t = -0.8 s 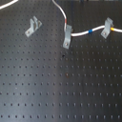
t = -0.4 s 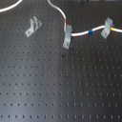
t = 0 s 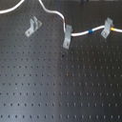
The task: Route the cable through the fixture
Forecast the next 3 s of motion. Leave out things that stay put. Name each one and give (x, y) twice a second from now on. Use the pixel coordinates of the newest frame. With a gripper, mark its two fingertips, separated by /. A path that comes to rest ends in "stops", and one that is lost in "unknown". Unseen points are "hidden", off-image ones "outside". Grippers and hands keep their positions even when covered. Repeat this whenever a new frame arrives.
white cable with colored bands: (64, 21) (61, 20) (59, 21) (58, 21) (58, 21) (59, 21) (60, 21)
robot gripper: outside (30, 1)/(32, 1) (28, 7)/(30, 7) (27, 13)/(30, 12) (28, 10)/(30, 10) (30, 15)/(32, 15) (31, 18)/(33, 18)

